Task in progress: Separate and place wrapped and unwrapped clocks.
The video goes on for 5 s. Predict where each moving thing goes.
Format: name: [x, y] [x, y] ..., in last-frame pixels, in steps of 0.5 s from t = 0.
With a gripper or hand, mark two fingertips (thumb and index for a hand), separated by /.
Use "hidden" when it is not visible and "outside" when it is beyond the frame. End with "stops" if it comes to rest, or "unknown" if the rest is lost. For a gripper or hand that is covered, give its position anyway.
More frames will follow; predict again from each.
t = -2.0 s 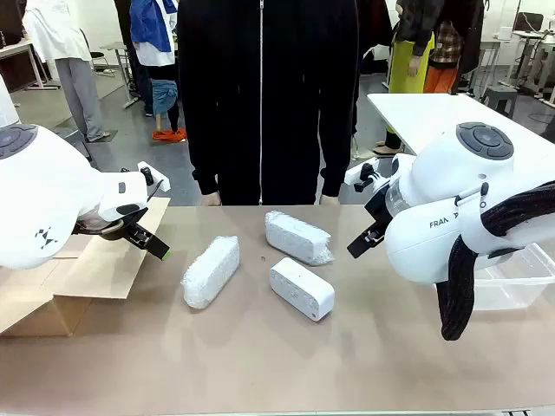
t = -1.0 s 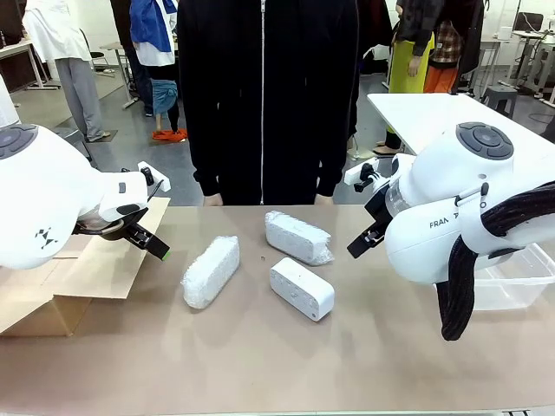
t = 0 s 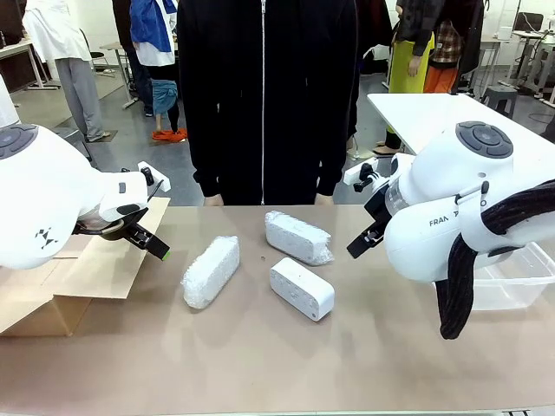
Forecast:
hand on the left: [222, 218]/[217, 228] [223, 218]/[217, 228] [223, 218]/[218, 228] [223, 217]/[218, 227] [223, 217]/[218, 227] [222, 217]/[217, 227] [221, 217]/[216, 227] [206, 216]/[201, 226] [196, 215]/[191, 225] [198, 215]/[193, 225] [209, 214]/[204, 224]
hand on the right: [316, 217]/[322, 227] [316, 217]/[322, 227] [315, 217]/[321, 227] [315, 216]/[321, 226] [316, 216]/[322, 226] [311, 203]/[317, 205] [271, 98]/[281, 94] [243, 143]/[252, 157] [220, 179]/[228, 210] [220, 181]/[230, 215] [226, 183]/[234, 216]
robot's left gripper: [165, 257]/[137, 239] [146, 226]/[118, 206] [95, 211]/[78, 188] [71, 211]/[59, 186] [68, 207]/[58, 181] [69, 201]/[61, 173] [70, 200]/[61, 173] [69, 200]/[60, 173] [69, 200]/[60, 173] [69, 200]/[60, 173] [93, 214]/[81, 188]
robot's right gripper: [382, 234]/[353, 255] [398, 198]/[376, 222] [428, 168]/[410, 193] [427, 164]/[410, 188] [425, 164]/[409, 188] [424, 158]/[409, 182] stops

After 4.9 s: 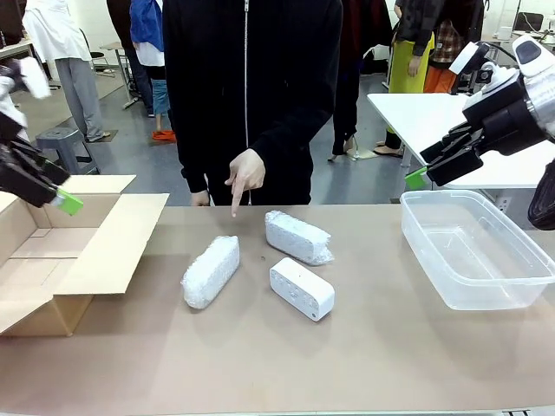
bubble-wrapped white clock: [211, 272] [211, 272] [211, 272] [211, 272] [211, 272] [211, 272] [211, 272] [211, 272] [210, 272] [209, 269] [183, 238]
hand on the right: [225, 183]/[234, 217] [227, 181]/[235, 214] [229, 180]/[236, 213] [230, 180]/[237, 213] [231, 178]/[237, 211] [233, 178]/[238, 210] [234, 178]/[240, 210] [235, 178]/[240, 210] [236, 177]/[240, 209] [242, 149]/[247, 172] [295, 90]/[299, 97]
robot's left gripper: [78, 209]/[69, 182] [169, 226]/[144, 212] [210, 246]/[180, 235] [217, 252]/[188, 240] [223, 249]/[194, 238] [228, 256]/[197, 244] [231, 263]/[201, 252] [230, 268]/[203, 258] [222, 268]/[210, 264] [220, 265]/[212, 262] [201, 234]/[181, 227]

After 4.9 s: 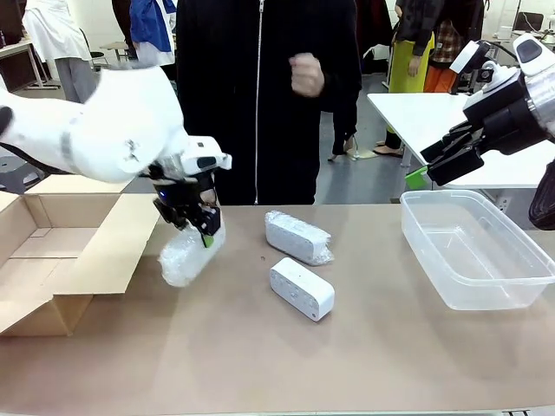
bubble-wrapped white clock: [193, 249] [144, 196] [140, 192] [140, 192] [140, 192] [95, 199] [37, 208] [62, 231] [71, 246] [74, 249] [76, 249]
hand on the right: [290, 61]/[293, 67] [317, 209]/[323, 217] [313, 216]/[319, 226] stops
robot's left gripper: [208, 244]/[189, 237] [165, 192]/[145, 181] [162, 189]/[143, 178] [163, 190]/[143, 179] [163, 190]/[143, 179] [148, 188]/[127, 179] [59, 201]/[34, 202] [84, 224]/[63, 224] [89, 232]/[59, 232] [90, 229]/[54, 229] [78, 212]/[38, 213]

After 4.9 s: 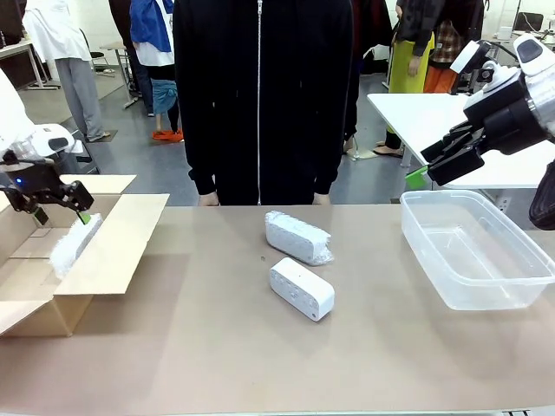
robot's left gripper: [85, 221]/[46, 221] [32, 169]/outside [17, 161]/outside [17, 160]/outside [17, 160]/outside [17, 160]/outside [17, 160]/outside [17, 160]/outside [39, 159]/outside [13, 187]/[16, 183] outside/[2, 190]

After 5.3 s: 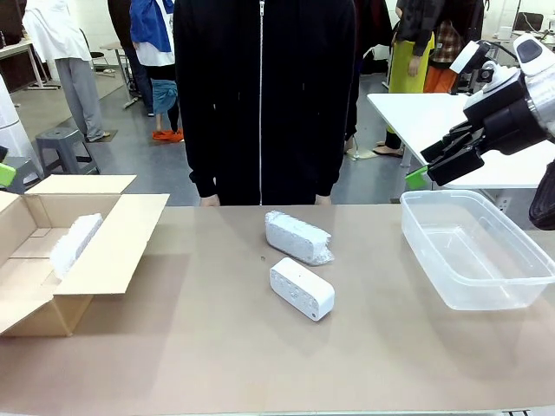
hand on the right: [315, 218]/[321, 228] [316, 215]/[322, 224] [317, 85]/[323, 80] [294, 159]/[309, 184] [290, 162]/[306, 188] [288, 165]/[302, 193] [286, 165]/[300, 193] [286, 163]/[299, 192] [288, 162]/[301, 190] [290, 162]/[304, 191] [293, 162]/[305, 191]
robot's left gripper: [12, 180]/[8, 160] [21, 184]/[14, 161] [20, 182]/[14, 160] [20, 182]/[14, 160] [20, 182]/[14, 160] [20, 182]/[14, 160] [20, 182]/[15, 160] [69, 159]/[71, 130] [234, 158]/[241, 126] [254, 190]/[265, 159] [261, 188]/[272, 157]

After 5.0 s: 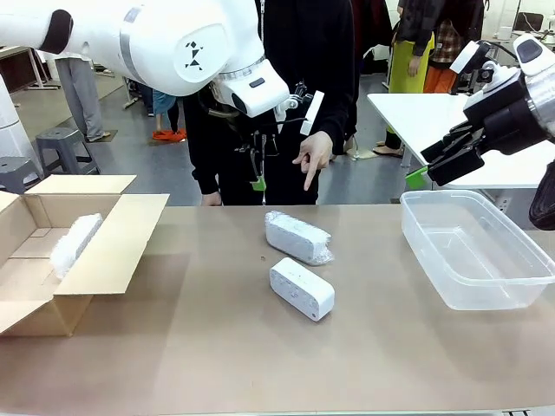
bubble-wrapped white clock: [298, 238] [298, 238] [298, 238] [298, 238] [298, 238] [298, 238] [298, 238] [298, 238] [299, 238] [294, 220] [281, 172]
hand on the right: [293, 162]/[305, 191] [296, 162]/[308, 191] [298, 163]/[310, 191] [301, 163]/[313, 192] [300, 164]/[312, 192] [299, 164]/[311, 192] [299, 163]/[311, 191] [298, 162]/[311, 190] [300, 161]/[313, 188] [303, 104]/[312, 115] [314, 169]/[320, 177]
robot's left gripper: [261, 188]/[272, 157] [261, 195]/[280, 174] [279, 215]/[300, 197] [287, 227]/[305, 208] [286, 228]/[304, 209] [287, 236]/[304, 217] [286, 242]/[302, 222] [286, 246]/[301, 227] [289, 243]/[298, 233] [286, 229]/[291, 224] [271, 175]/[283, 164]

